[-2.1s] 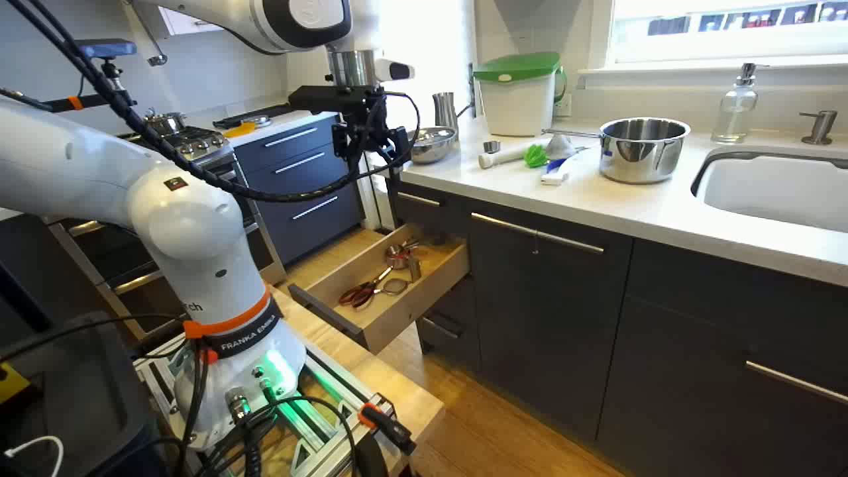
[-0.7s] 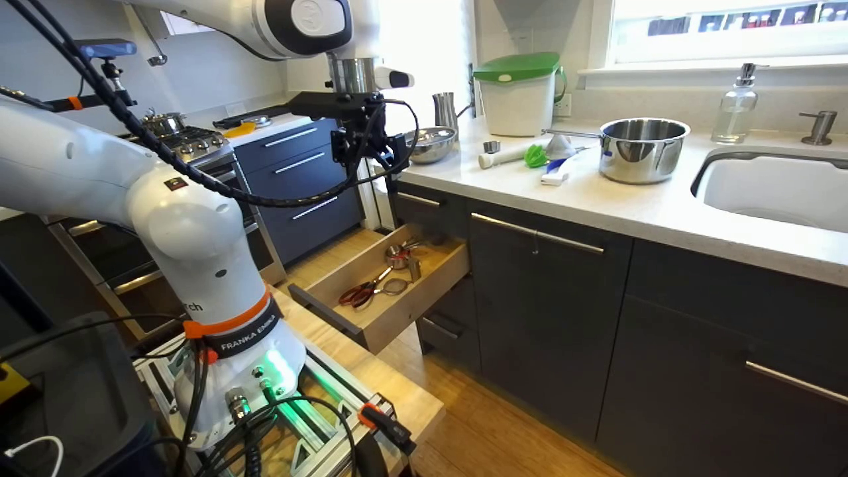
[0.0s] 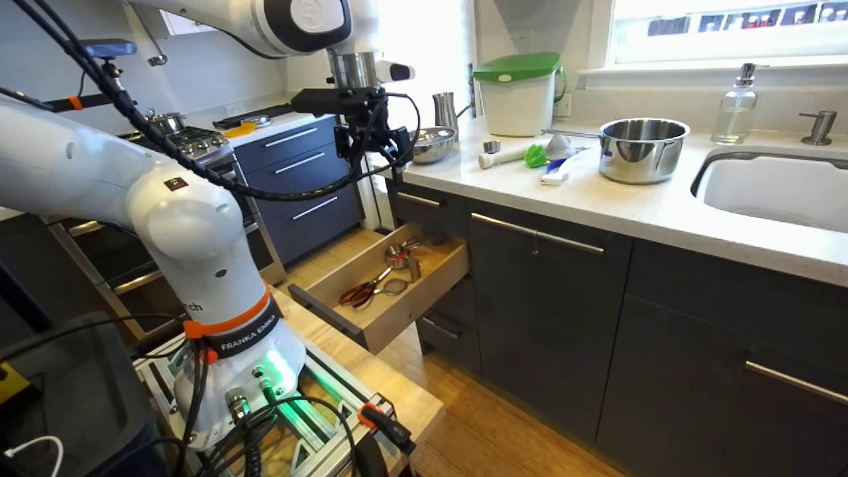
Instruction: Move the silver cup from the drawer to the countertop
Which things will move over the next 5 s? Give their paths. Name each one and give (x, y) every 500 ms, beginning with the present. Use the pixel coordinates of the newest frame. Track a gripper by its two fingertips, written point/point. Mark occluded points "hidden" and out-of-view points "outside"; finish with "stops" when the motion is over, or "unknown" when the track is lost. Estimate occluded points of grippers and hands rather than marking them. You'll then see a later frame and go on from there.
gripper: (399, 186)/(362, 182) (455, 135)/(419, 144) (470, 135)/(434, 142) (434, 157)/(403, 158) (390, 178)/(367, 178) (391, 179)/(368, 179) (392, 178)/(368, 180) (380, 210)/(356, 206) (381, 205)/(357, 201) (379, 217)/(355, 212) (389, 250)/(364, 242)

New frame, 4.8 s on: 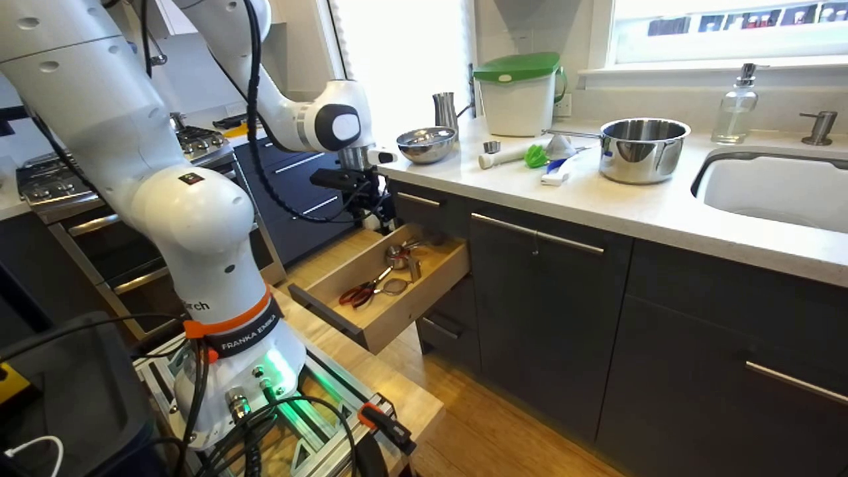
gripper: (385, 234)/(361, 228) (392, 261)/(367, 252) (407, 255)/(381, 248) (417, 260)/(391, 252) (423, 269)/(398, 261) (421, 266)/(399, 261) (417, 270)/(411, 269) (415, 272)/(404, 272) (425, 258)/(399, 260) (426, 259)/(405, 261) (420, 260)/(410, 261)

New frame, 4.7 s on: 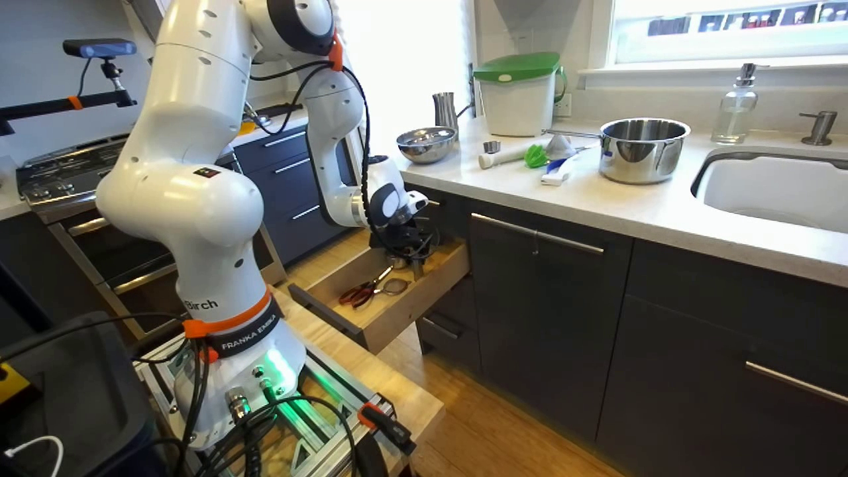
silver cup: (416, 266) (407, 249) (398, 231) (393, 212) (403, 184) (420, 154) (437, 131) (460, 135) (483, 138) (505, 142) (508, 152)
gripper: (423, 261)/(408, 262) (418, 260)/(407, 261) (394, 242)/(384, 242) (392, 202)/(381, 202) (405, 177)/(394, 178) (412, 155)/(402, 155) (438, 125)/(427, 125) (501, 109)/(491, 108) (516, 132)/(508, 129) (506, 132)/(497, 129) (514, 135)/(505, 134)

